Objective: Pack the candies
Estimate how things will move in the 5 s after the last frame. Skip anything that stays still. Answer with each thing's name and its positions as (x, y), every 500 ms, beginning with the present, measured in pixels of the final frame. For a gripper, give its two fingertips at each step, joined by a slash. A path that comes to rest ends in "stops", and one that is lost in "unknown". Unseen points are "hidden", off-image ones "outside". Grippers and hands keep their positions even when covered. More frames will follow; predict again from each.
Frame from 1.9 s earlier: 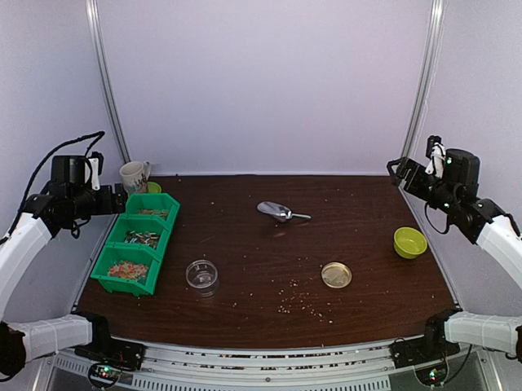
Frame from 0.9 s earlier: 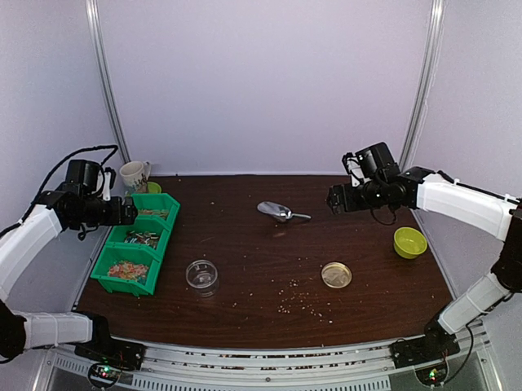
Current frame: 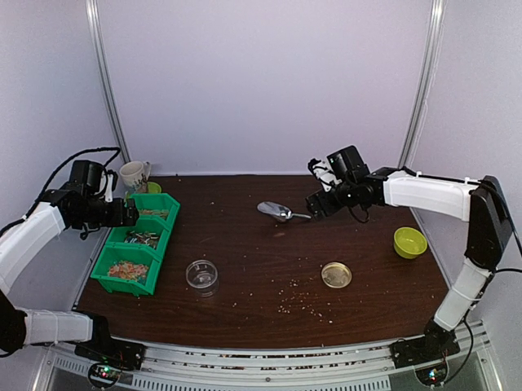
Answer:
metal scoop: (279, 212) (279, 212) (279, 212) (279, 212) (279, 212) (279, 212) (279, 212) (279, 212) (280, 211) (272, 205) (256, 203)
robot's left gripper: (108, 218)/(138, 215) (108, 219)/(138, 215) (108, 219)/(138, 215) (109, 219)/(138, 216) (110, 220)/(139, 217) (111, 221)/(140, 218) (111, 221)/(140, 218) (111, 221)/(140, 218) (111, 221)/(140, 218) (116, 219)/(144, 216) (138, 216)/(160, 213)
robot's right gripper: (308, 208)/(333, 192) (300, 223)/(317, 200) (297, 222)/(311, 200) (297, 223)/(310, 203) (297, 226)/(306, 208) (296, 233)/(302, 217) (298, 228)/(303, 217) (300, 223)/(302, 219) (300, 222)/(301, 221) (299, 218)/(300, 216) (282, 221)/(283, 219)

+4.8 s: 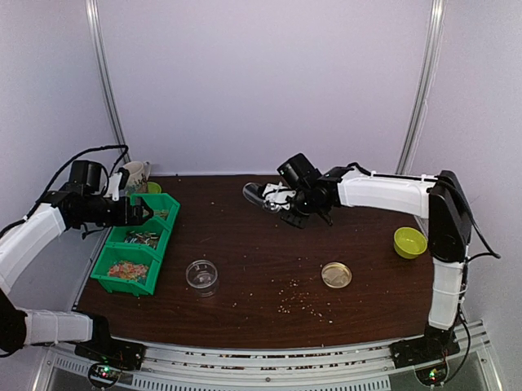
metal scoop: (262, 198) (250, 208) (239, 217) (240, 216) (235, 218) (229, 220) (225, 222) (222, 223) (228, 226) (236, 227) (237, 225)
robot's left gripper: (127, 216)/(153, 213) (158, 219)/(178, 218) (190, 203)/(209, 203) (199, 208)/(215, 209) (201, 209)/(215, 209) (207, 216)/(217, 217) (211, 219)/(216, 219) (211, 221)/(212, 221) (216, 224)/(217, 223) stops
robot's right gripper: (288, 213)/(289, 211) (277, 218)/(278, 216) (268, 225)/(269, 223) (271, 227)/(272, 225) (268, 233)/(269, 230) (258, 228)/(259, 226) (256, 230)/(257, 228) (255, 231)/(256, 229) (261, 250)/(267, 232) (259, 250)/(265, 232) (258, 239)/(264, 225)

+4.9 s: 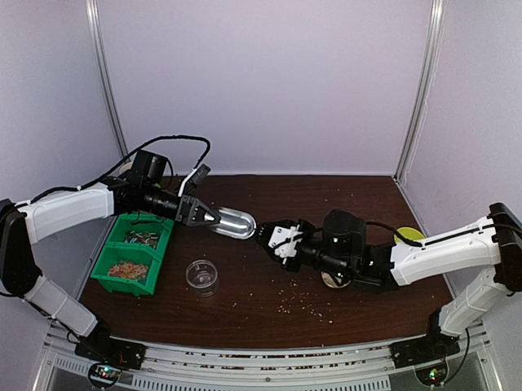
metal scoop: (237, 225) (237, 225) (238, 226) (238, 226) (239, 227) (241, 226) (254, 222) (264, 221) (269, 221) stops
robot's left gripper: (219, 221)/(219, 221) (220, 221)/(220, 221) (221, 222)/(221, 222) (221, 223)/(222, 223) (221, 223)/(222, 223) (218, 221)/(223, 223) (192, 206)/(208, 210) (152, 206)/(177, 205) (118, 213)/(146, 208) (113, 228)/(140, 221) (108, 230)/(133, 224)
robot's right gripper: (258, 240)/(265, 224) (259, 238)/(265, 224) (258, 237)/(262, 227) (257, 236)/(259, 230) (256, 237)/(257, 234) (259, 235)/(260, 232) (273, 230)/(275, 227) (285, 232)/(287, 230) (285, 233)/(287, 230) stops

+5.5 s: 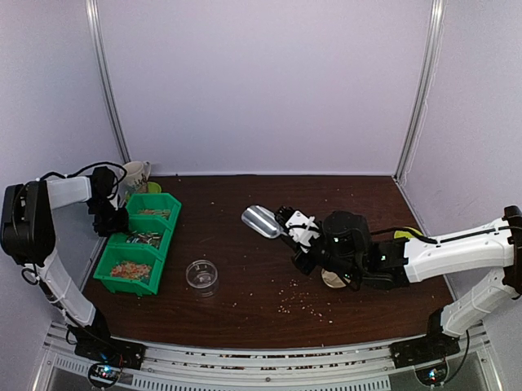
metal scoop: (267, 225) (268, 225) (264, 232) (243, 245) (242, 270) (249, 273) (260, 259) (267, 240) (277, 222) (287, 219) (283, 226)
green three-compartment candy bin: (141, 243) (153, 245) (163, 249) (170, 253) (185, 255) (198, 252) (208, 245) (211, 244) (222, 244) (239, 244) (230, 245)
clear plastic jar: (201, 278) (201, 278) (211, 276) (219, 275) (233, 273) (248, 268) (256, 259) (258, 252) (269, 252) (289, 255) (289, 256)
robot's left gripper: (114, 236)/(129, 233) (128, 245)/(136, 243) (133, 251)/(136, 250) (140, 256)/(143, 255) (154, 256)/(158, 255) (171, 250)/(174, 250) (182, 241)/(185, 241) (183, 235)/(186, 235) (193, 235)/(196, 236) (216, 233)/(219, 234) (201, 233)/(204, 234)
robot's right gripper: (282, 237)/(284, 235) (283, 238)/(285, 236) (282, 244)/(283, 241) (260, 250)/(261, 247) (264, 270)/(264, 267) (261, 265)/(262, 262) (272, 250)/(273, 247) (280, 235)/(281, 233) (294, 212)/(296, 209) (300, 222)/(302, 219) (295, 228)/(297, 225)

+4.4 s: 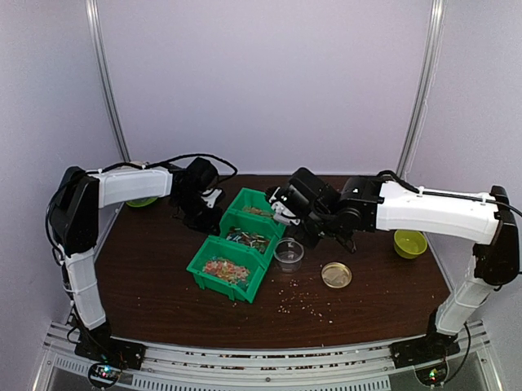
metal scoop: (287, 218) (283, 226) (280, 232) (270, 236) (269, 236) (265, 238) (258, 244) (252, 257) (251, 225) (250, 228) (249, 237)
green three-compartment candy bin: (240, 244) (231, 245) (223, 247) (222, 247) (222, 247) (222, 247) (222, 247) (223, 243) (227, 235) (229, 230) (221, 234)
robot's left gripper: (215, 234)/(218, 234) (205, 233)/(208, 234) (182, 220)/(200, 225) (170, 244)/(191, 252) (178, 259)/(190, 263) (179, 270)/(185, 272) (183, 269)/(185, 270) (189, 269)/(191, 269) (196, 270)/(198, 269) (206, 269)/(208, 268) (194, 268)/(196, 268)
robot's right gripper: (301, 221)/(303, 218) (296, 227)/(297, 225) (292, 232)/(293, 229) (282, 236)/(283, 233) (281, 237)/(283, 234) (278, 239)/(280, 236) (270, 245)/(271, 242) (263, 256)/(264, 253) (267, 228)/(269, 225) (265, 230)/(267, 227) (264, 236)/(265, 233)

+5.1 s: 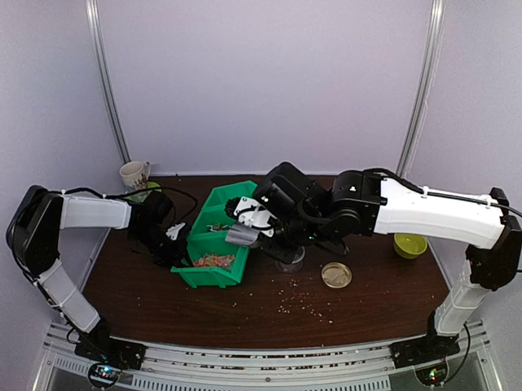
metal scoop: (249, 238) (229, 265) (211, 270) (205, 267) (204, 268) (202, 267) (202, 265) (204, 262) (205, 263) (209, 265) (214, 267)
robot's left gripper: (190, 268)/(193, 268) (178, 268)/(181, 268) (177, 261)/(179, 262) (180, 250)/(182, 251) (177, 254)/(179, 255) (176, 253)/(179, 254) (176, 253)/(179, 254) (182, 256)/(184, 257) stops
robot's right gripper: (262, 238)/(264, 235) (248, 261)/(248, 258) (240, 267)/(241, 264) (233, 263)/(234, 261) (229, 268)/(230, 265) (228, 269)/(229, 267) (228, 268)/(229, 266) (218, 264)/(219, 262) (218, 271)/(220, 269) (224, 273)/(225, 271) (229, 276)/(230, 274)

